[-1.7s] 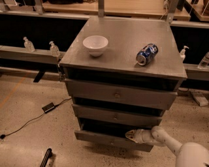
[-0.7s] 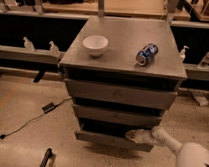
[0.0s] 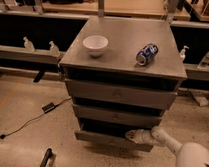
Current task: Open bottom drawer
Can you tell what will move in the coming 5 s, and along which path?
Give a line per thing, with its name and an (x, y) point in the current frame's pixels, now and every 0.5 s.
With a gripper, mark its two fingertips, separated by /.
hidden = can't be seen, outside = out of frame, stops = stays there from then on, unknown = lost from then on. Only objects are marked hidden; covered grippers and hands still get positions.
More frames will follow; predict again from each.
gray wooden drawer: (114, 135) (114, 136) (113, 137) (113, 138) (113, 139) (113, 140) (113, 141) stops
robot gripper: (126, 134)/(126, 135) (126, 133)/(125, 138) (126, 131)/(125, 141) (126, 132)/(125, 143) (124, 137)/(123, 143) (122, 141)/(122, 143) (121, 142)/(121, 144) (121, 142)/(121, 144) (120, 138)/(120, 139) (120, 137)/(120, 138) (120, 141)/(120, 142)

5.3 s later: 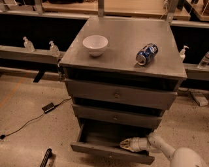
robot gripper: (120, 144)/(120, 145) (121, 147)/(121, 148) (122, 149)/(122, 151) (123, 150)/(123, 151) (123, 150)/(123, 151) (123, 150)/(123, 151) (123, 150)/(123, 151) (123, 150)/(123, 151) (123, 149)/(123, 151) (124, 143)/(123, 154) (126, 137)/(123, 155)

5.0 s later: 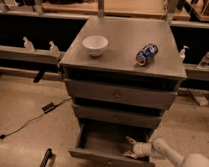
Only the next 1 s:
robot gripper: (126, 137)/(123, 155) (125, 140)/(124, 151) (126, 138)/(126, 140)

